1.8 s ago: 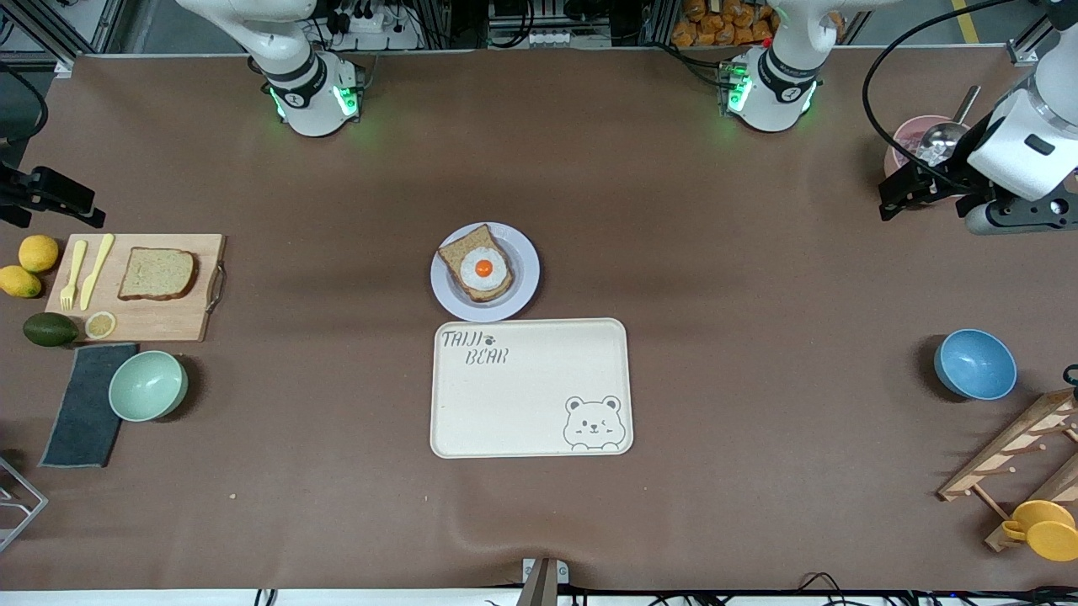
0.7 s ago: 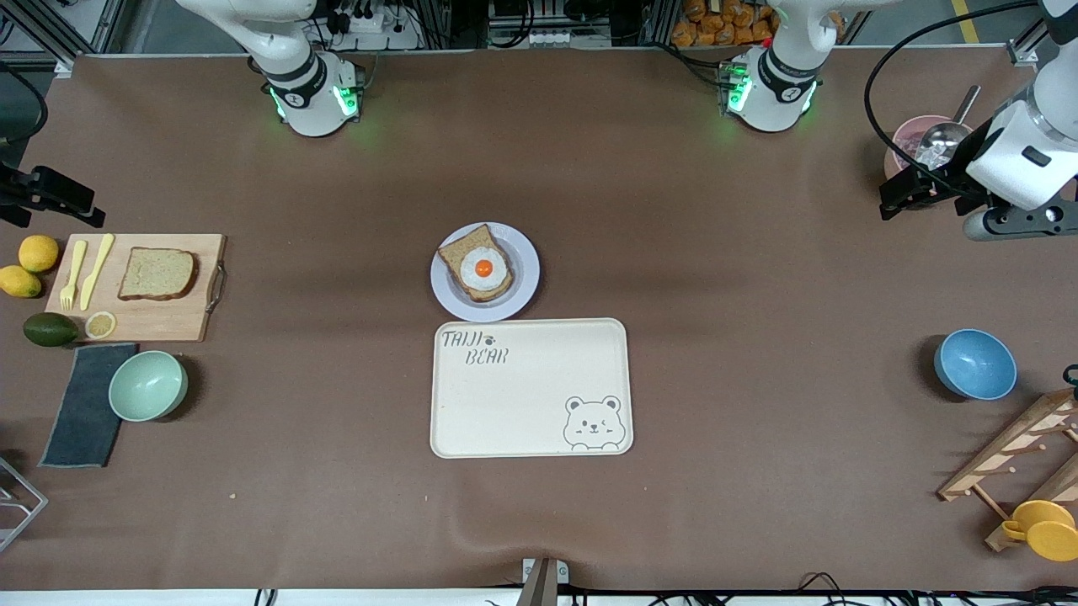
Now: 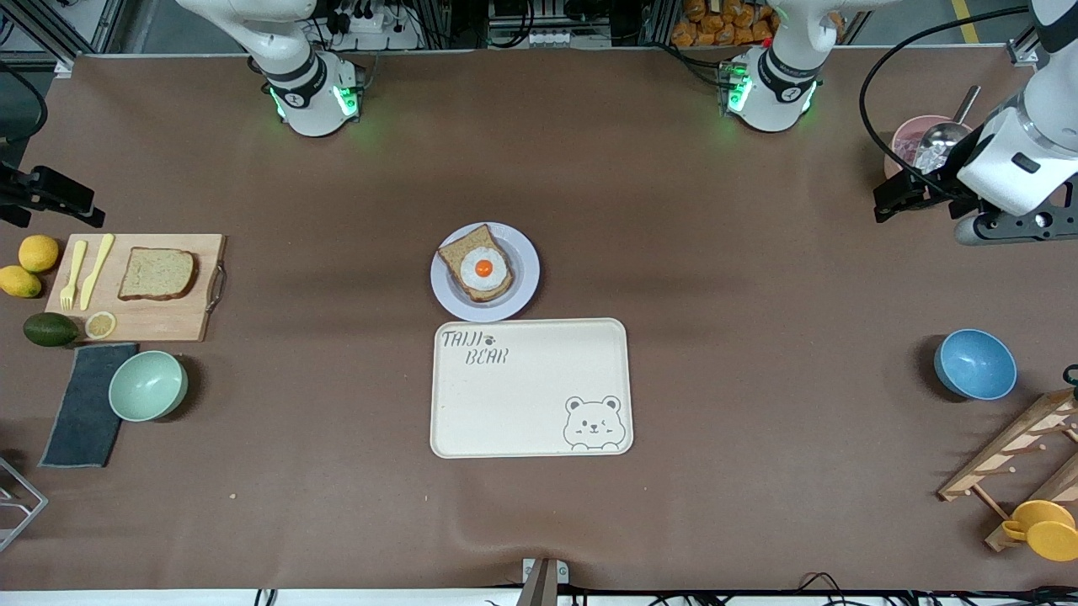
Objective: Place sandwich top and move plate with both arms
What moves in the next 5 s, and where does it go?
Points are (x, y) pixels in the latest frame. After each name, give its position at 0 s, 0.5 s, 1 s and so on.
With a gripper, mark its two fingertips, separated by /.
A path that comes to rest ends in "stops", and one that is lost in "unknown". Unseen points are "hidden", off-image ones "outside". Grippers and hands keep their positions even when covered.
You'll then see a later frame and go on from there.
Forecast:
robot's right gripper: (30, 221)/(99, 221) (30, 221)/(99, 221) (30, 221)/(99, 221) (73, 243)/(140, 239) (169, 304)/(229, 294) (84, 318)/(140, 316) (29, 317)/(79, 318) (46, 304)/(92, 302) (88, 289)/(126, 288) (113, 277)/(149, 275) (110, 272)/(145, 271)

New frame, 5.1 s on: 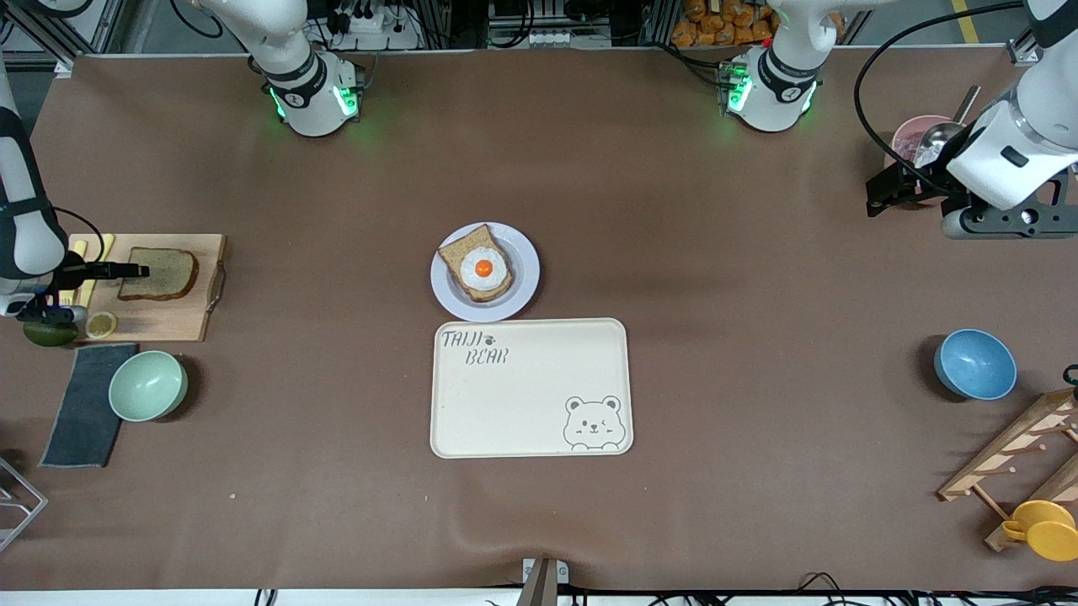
plain bread slice: (158, 273) (158, 273) (158, 273) (153, 278) (149, 280) (160, 283) (183, 287) (207, 291) (300, 290) (383, 281) (442, 273)
robot's right gripper: (108, 271)/(144, 271) (110, 271)/(144, 271) (125, 271)/(136, 271) (121, 275)/(123, 275) (112, 275)/(114, 275) (110, 272)/(111, 272) (122, 273)/(123, 273) (172, 284)/(173, 284) (266, 287)/(267, 287) (358, 283)/(360, 282) (410, 272)/(411, 272)

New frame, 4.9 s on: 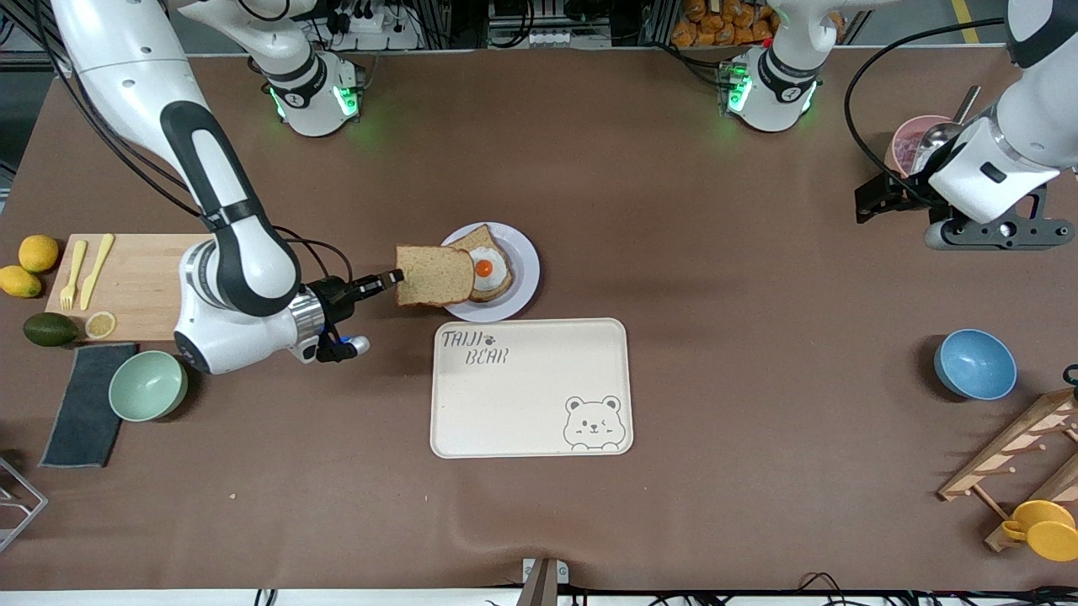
plain bread slice: (435, 274) (468, 268) stops
robot's left gripper: (861, 218)/(927, 218) (860, 218)/(926, 219) (860, 219)/(925, 219) (859, 220)/(925, 220) (858, 221)/(923, 221) (830, 243)/(883, 242) (756, 250)/(795, 248) (690, 250)/(720, 243) (651, 256)/(672, 250) (607, 259)/(617, 260) (577, 264)/(587, 272)
robot's right gripper: (401, 273)/(403, 272) (437, 265)/(438, 265) (442, 262)/(444, 261) (443, 261)/(447, 261) (423, 259)/(448, 257) (347, 290)/(378, 286) (238, 315)/(281, 310) (119, 310)/(173, 305) (49, 233)/(112, 232) (18, 213)/(86, 213) (9, 217)/(80, 218)

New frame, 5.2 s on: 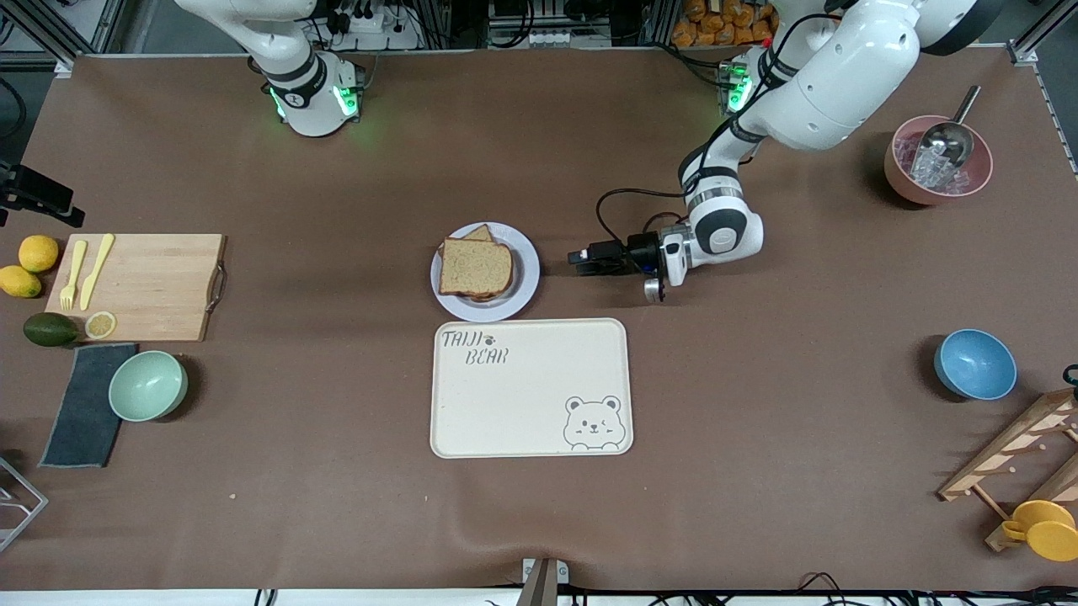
robot's left gripper: (570, 261)/(578, 270) (557, 257)/(563, 268) (547, 262)/(553, 274) (538, 262)/(543, 274) (533, 263)/(539, 274) (529, 263)/(535, 274) stops

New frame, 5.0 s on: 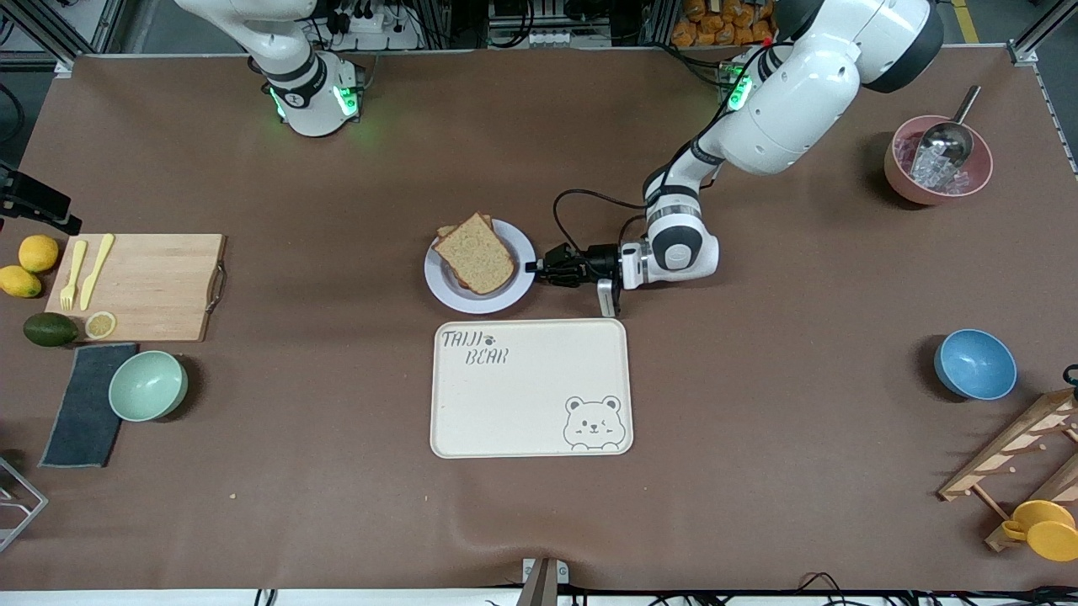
plain bread slice: (475, 254) (478, 257) (478, 263) (481, 272) (485, 282) (490, 292) (534, 340) (568, 359) stops
round pale lavender plate: (480, 266) (480, 266) (480, 269) (483, 278) (487, 289) (492, 301) (537, 346) (570, 363) stops
bread slice with fried egg: (472, 256) (473, 254) (472, 258) (474, 265) (478, 275) (482, 286) (524, 331) (558, 348) stops
robot's left gripper: (526, 269)/(527, 270) (526, 269)/(527, 271) (526, 273)/(527, 274) (531, 283)/(532, 284) (530, 282)/(531, 283) (542, 297)/(543, 298) (588, 342)/(589, 343) (626, 363)/(626, 364) (626, 365)/(626, 366) (627, 368)/(631, 371) (641, 367)/(647, 372)

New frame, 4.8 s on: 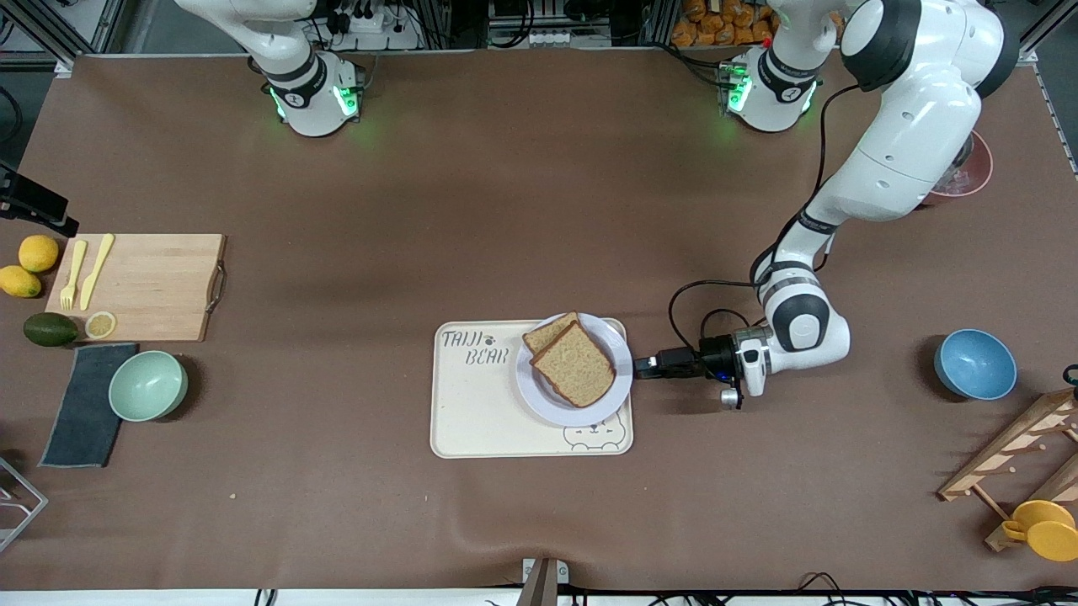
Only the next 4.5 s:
robot's left gripper: (637, 367)/(641, 373) (661, 364)/(668, 364) (698, 349)/(715, 350) (760, 311)/(794, 316) (876, 264)/(939, 275) (935, 249)/(1012, 259) (919, 218)/(996, 223) (905, 199)/(980, 203) (897, 198)/(969, 201) (891, 193)/(962, 196)
robot's right gripper: outside/(72, 230) outside/(67, 230) outside/(33, 227) outside/(38, 228) outside/(38, 228) outside/(38, 228) outside/(46, 227) outside/(54, 226) outside/(61, 220) outside/(69, 216)

